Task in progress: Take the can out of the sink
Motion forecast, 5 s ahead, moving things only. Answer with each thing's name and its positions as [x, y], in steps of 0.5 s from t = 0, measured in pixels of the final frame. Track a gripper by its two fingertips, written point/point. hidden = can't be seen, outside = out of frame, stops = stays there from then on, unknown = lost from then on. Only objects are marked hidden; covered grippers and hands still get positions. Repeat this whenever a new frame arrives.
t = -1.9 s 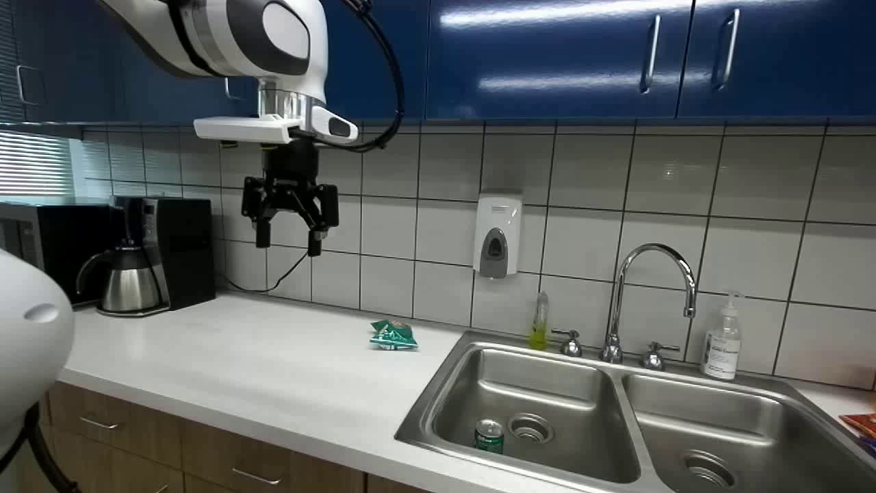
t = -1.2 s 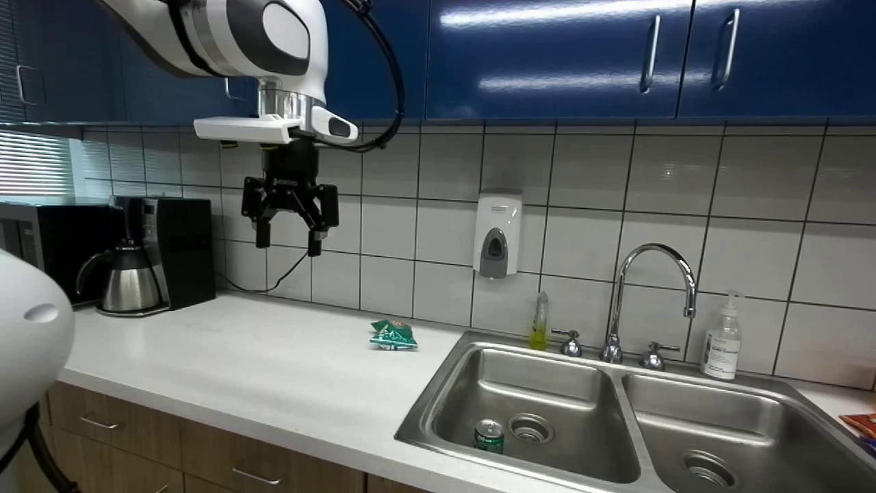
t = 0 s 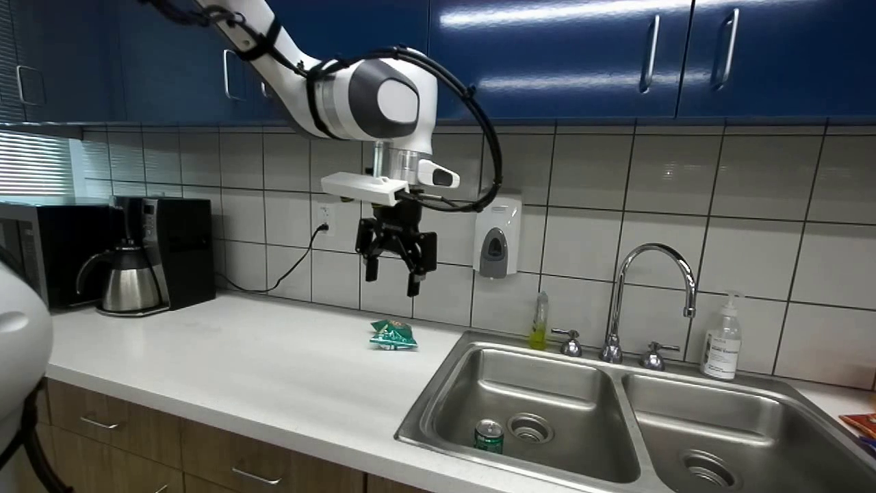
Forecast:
green soda can: [489, 445] [489, 445] [489, 445] [489, 445] [489, 445] [489, 445] [489, 445] [489, 445] [488, 443] [487, 437] [486, 410]
gripper: [413, 295]/[372, 282] [456, 329]/[417, 315] [477, 361]/[440, 347] [489, 390]/[452, 375] [501, 419]/[463, 402] [503, 437]/[466, 420] [502, 444]/[465, 427] [504, 451]/[468, 434] [503, 452]/[473, 438] [501, 449]/[477, 438] [500, 413]/[477, 404]

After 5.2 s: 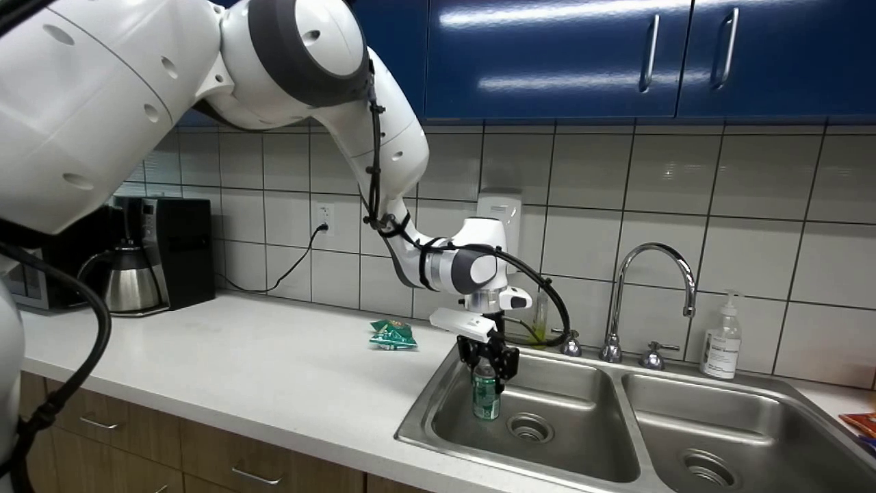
green soda can: [486, 392] [470, 362] [427, 352] [381, 354] [359, 363] [357, 370] [355, 376] stops
gripper: [500, 392]/[476, 384] [485, 362]/[462, 354] [441, 349]/[418, 343] [392, 350]/[367, 345] [375, 360]/[349, 356] [371, 369]/[346, 364] [369, 373]/[344, 369] [369, 375]/[344, 370] [376, 372]/[338, 365] [377, 351]/[340, 345] [370, 327]/[332, 322]

